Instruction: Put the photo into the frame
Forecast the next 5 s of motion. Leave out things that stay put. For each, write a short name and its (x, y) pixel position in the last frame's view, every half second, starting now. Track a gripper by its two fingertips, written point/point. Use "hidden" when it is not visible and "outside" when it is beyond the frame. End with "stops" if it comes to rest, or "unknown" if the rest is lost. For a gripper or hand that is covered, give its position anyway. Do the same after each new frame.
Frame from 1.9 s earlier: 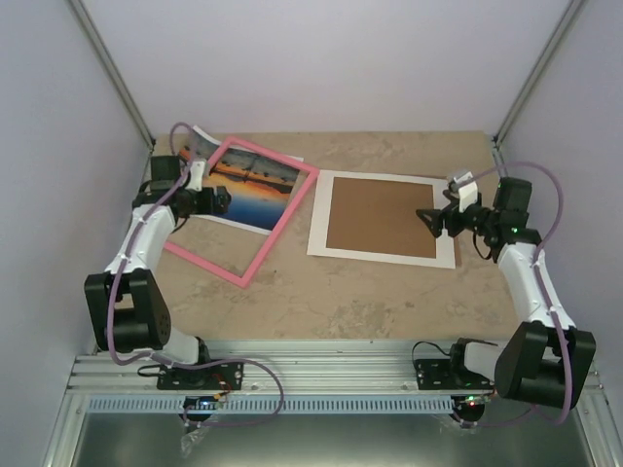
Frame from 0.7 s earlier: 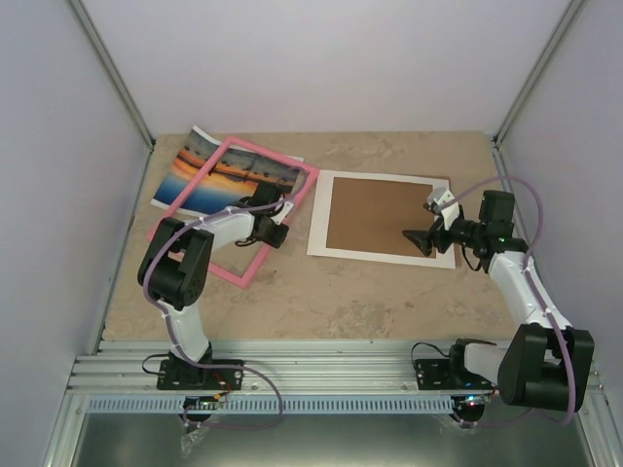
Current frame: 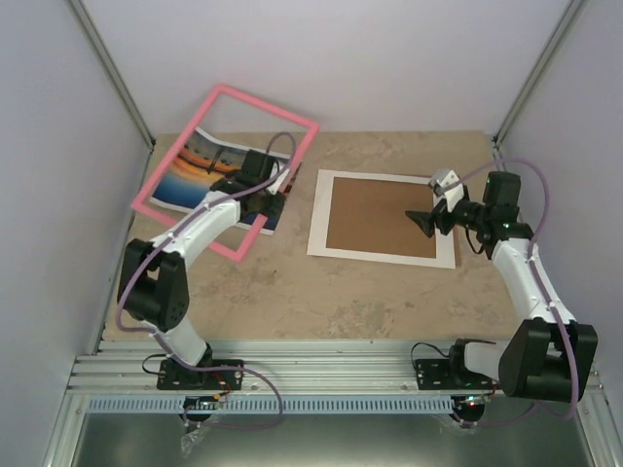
pink wooden picture frame: (226, 171) (270, 141) (308, 129) (330, 149) (336, 163) (345, 169) (369, 185) (396, 198) (415, 211) (428, 214) (429, 217)
robot's left gripper: (270, 199)/(277, 202) (283, 166)/(289, 171) (299, 172)/(301, 179) (311, 196)/(307, 200) (305, 212)/(300, 217) (301, 172)/(296, 186) (271, 150)/(296, 167) (248, 188)/(281, 205) (267, 220)/(292, 248) (292, 236)/(308, 265) (294, 222)/(308, 242)
robot's right gripper: (407, 213)/(429, 185) (416, 156)/(443, 123) (414, 85)/(451, 37) (387, 75)/(423, 24) (399, 52)/(407, 40) (398, 77)/(405, 66) (416, 123)/(421, 115) (465, 170)/(472, 165) (484, 215)/(492, 214) (500, 229)/(508, 229) (502, 233)/(510, 233)

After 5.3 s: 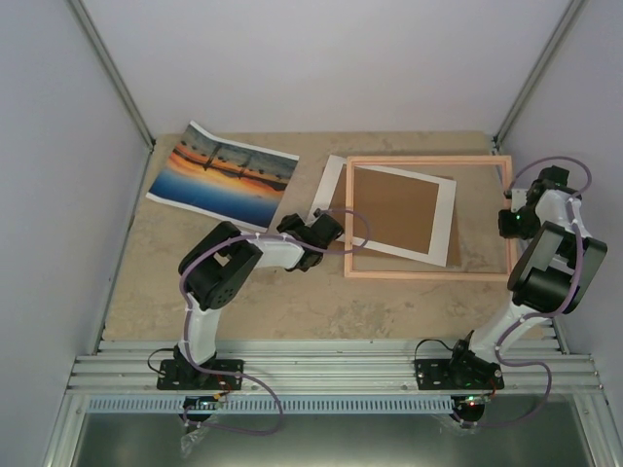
pink wooden picture frame: (429, 218) (421, 221) (411, 227) stops
sunset photo: (224, 178) (223, 178) (222, 177) (221, 176) (219, 175) (218, 174) (213, 172) (213, 172) (224, 174) (253, 176) (259, 179)
clear plastic sheet: (382, 210) (382, 210) (382, 210) (382, 210) (382, 210) (382, 210) (382, 210) (382, 210) (379, 209) (368, 200) (359, 185)
robot's left gripper: (286, 219)/(297, 233) (283, 217)/(297, 233) (282, 215)/(295, 230) (284, 227)/(286, 230) (288, 215)/(288, 216) (281, 216)/(295, 235) (273, 200)/(287, 216) (274, 215)/(274, 216) (288, 209)/(288, 209) (300, 185)/(301, 186) (310, 176)/(310, 176)
robot's right gripper: (502, 233)/(509, 233) (490, 242)/(497, 243) (474, 241)/(488, 244) (468, 230)/(498, 235) (463, 205)/(492, 204) (457, 202)/(484, 200) (458, 201)/(485, 199) (458, 200)/(484, 198) (443, 195)/(467, 189) (433, 181)/(455, 160) (426, 181)/(444, 151)

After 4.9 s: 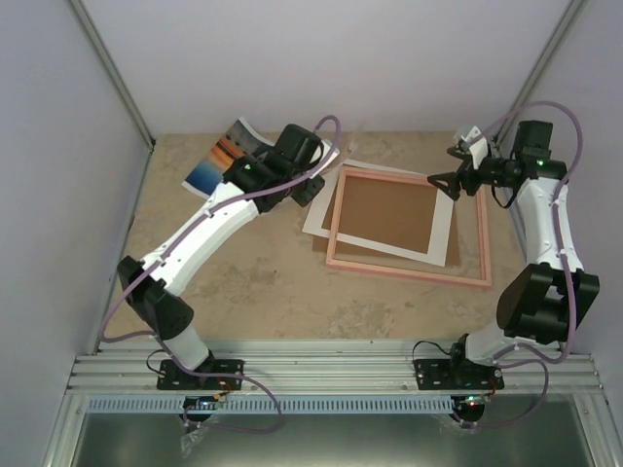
pink wooden picture frame: (411, 227) (411, 227) (411, 227) (411, 227) (411, 227) (411, 227) (411, 227) (409, 226) (397, 224) (388, 223) (380, 222)
clear plastic sheet: (358, 187) (360, 180) (366, 189) (365, 195) (368, 192) (367, 172) (358, 135) (350, 129) (357, 130) (346, 129) (339, 130)
white mat border: (383, 209) (383, 209) (383, 209) (383, 209) (383, 209) (383, 209) (383, 209) (382, 209) (376, 208) (367, 207) (360, 206)
robot's left gripper: (308, 176)/(309, 176) (309, 176)/(309, 177) (309, 188)/(310, 189) (294, 171)/(308, 197) (307, 184)/(308, 185) (295, 165)/(295, 165) (291, 150)/(292, 151) (288, 149)/(289, 149) (288, 149)/(289, 149) (311, 157)/(312, 158) (318, 162)/(318, 162)
robot's right gripper: (429, 179)/(448, 152) (407, 184)/(419, 145) (401, 175)/(407, 153) (403, 172)/(403, 172) (405, 174)/(405, 173) (451, 182)/(473, 162) (491, 218)/(517, 215) (482, 232)/(500, 233) (457, 224)/(469, 224) (445, 207)/(463, 202) (446, 173)/(451, 154)

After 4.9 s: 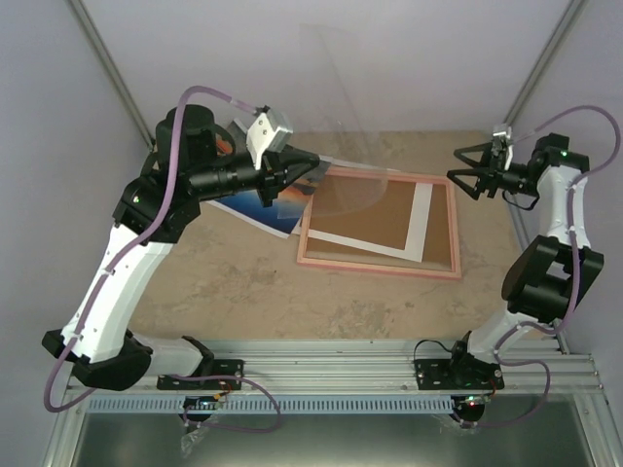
clear plastic sheet: (336, 128) (368, 142) (408, 163) (398, 157) (387, 150) (378, 146) (378, 163) (375, 179) (368, 193) (369, 196) (370, 198)
robot's left gripper: (318, 160)/(318, 161) (321, 180)/(322, 181) (309, 181)/(309, 182) (288, 156)/(289, 157) (279, 148)/(280, 149) (298, 166)/(299, 166) (305, 172)/(305, 173) (303, 189)/(303, 189) (285, 202)/(300, 204) (241, 192)/(263, 191) (186, 191)/(205, 187)
robot's right gripper: (448, 173)/(454, 153) (423, 176)/(421, 162) (421, 176)/(419, 164) (427, 180)/(427, 169) (426, 186)/(425, 180) (430, 182)/(430, 181) (434, 188)/(434, 188) (430, 202)/(430, 202) (424, 207)/(424, 207) stops

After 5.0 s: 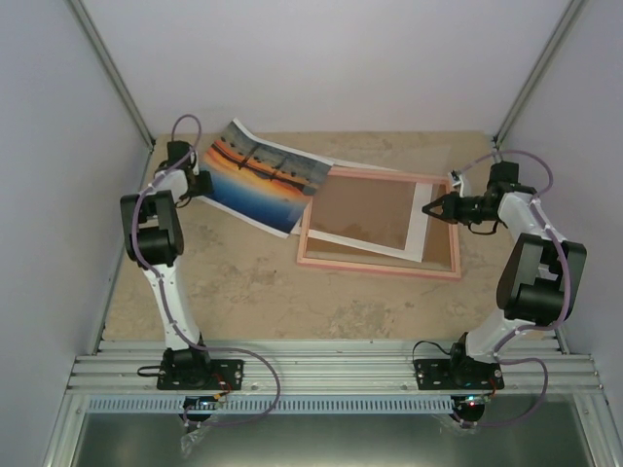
sunset photo: (257, 179) (247, 182) (246, 183) (245, 184) (245, 184) (245, 184) (247, 184) (220, 188) stops
robot's left gripper: (190, 191)/(208, 187) (179, 175)/(204, 178) (182, 172)/(201, 177) (169, 185)/(170, 185) (147, 181)/(169, 181) (171, 172)/(188, 171) (182, 183)/(182, 183) (143, 188)/(161, 186) (194, 165)/(216, 169) (272, 198)/(289, 201) (288, 214)/(303, 216)

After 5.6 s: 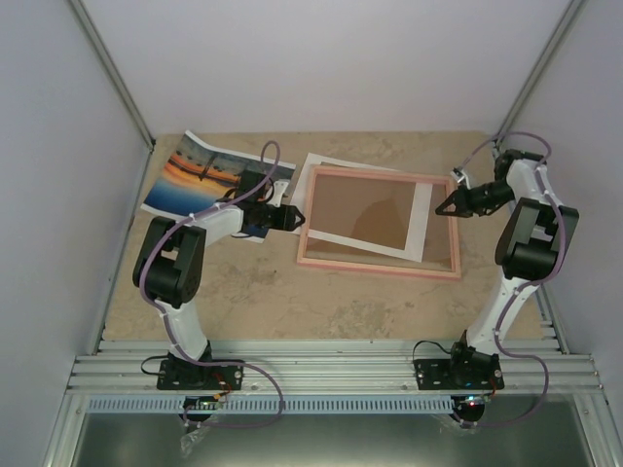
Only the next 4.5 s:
clear plastic sheet: (379, 199) (376, 204) (374, 210) (373, 212) (363, 213) (347, 215) (352, 218) (354, 217) (361, 218) (370, 219)
robot's left gripper: (290, 218)/(305, 220) (290, 218)/(305, 220) (294, 222)/(308, 224) (295, 217)/(313, 221) (287, 217)/(297, 219) (269, 226)/(281, 227) (266, 222)/(282, 220) (282, 229)/(288, 228) (300, 218)/(300, 218) (303, 210)/(303, 210)
robot's right gripper: (437, 212)/(437, 212) (432, 215)/(433, 216) (433, 219)/(433, 220) (434, 223)/(434, 223) (421, 225)/(422, 225) (403, 235)/(403, 235) (411, 233)/(412, 233) (413, 227)/(413, 227) (425, 226)/(425, 226) (434, 223)/(434, 223)

